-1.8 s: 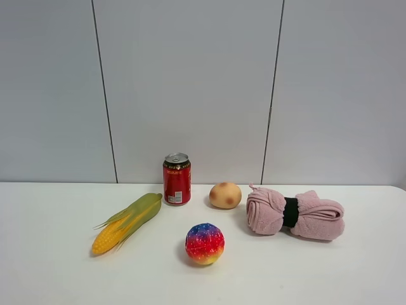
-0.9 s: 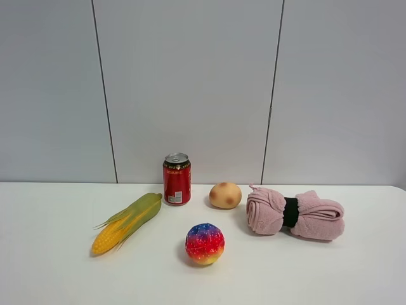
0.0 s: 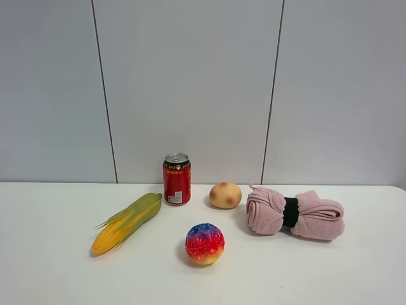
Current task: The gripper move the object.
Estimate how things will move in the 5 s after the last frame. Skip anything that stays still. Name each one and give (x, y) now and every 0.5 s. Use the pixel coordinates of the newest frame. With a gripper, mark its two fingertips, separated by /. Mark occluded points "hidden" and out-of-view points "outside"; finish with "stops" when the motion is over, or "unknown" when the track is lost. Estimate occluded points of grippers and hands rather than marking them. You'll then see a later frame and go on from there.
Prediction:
yellow corn cob with green husk: (127, 223) (127, 223) (127, 223) (127, 223) (127, 223) (127, 223) (127, 223) (127, 223) (127, 223) (131, 223) (140, 222)
black robot gripper: outside outside (205, 95)/(259, 96) (124, 118)/(190, 128) (87, 167)/(152, 185) (95, 190)/(151, 212) (101, 197)/(149, 223) (108, 204)/(148, 234) (113, 211)/(147, 237) (121, 216)/(149, 236) (129, 218)/(151, 230)

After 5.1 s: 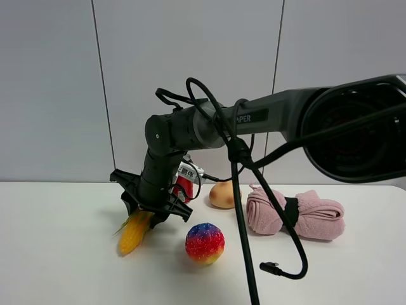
yellow corn cob with green husk: (141, 221) (118, 207) (109, 137) (144, 72) (200, 21) (234, 37) (281, 127) (314, 202) (321, 249) (305, 264) (301, 272)
black robot gripper: (131, 218)/(152, 229) (105, 202)/(129, 214) (95, 139)/(123, 141) (133, 82)/(160, 73) (190, 32)/(213, 21) (221, 48)/(243, 36) (268, 143)/(286, 127) (315, 222)/(328, 205) (325, 270)/(334, 251) (310, 284)/(318, 265) (306, 292)/(314, 273)

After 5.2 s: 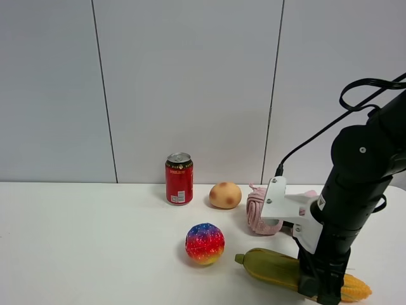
yellow corn cob with green husk: (302, 276) (302, 283) (302, 288) (301, 294) (301, 293) (302, 291) stops
black robot gripper: (306, 295)/(314, 276) (306, 304)/(314, 284) (303, 272)/(315, 252) (298, 213)/(315, 196) outside outside outside outside outside outside outside

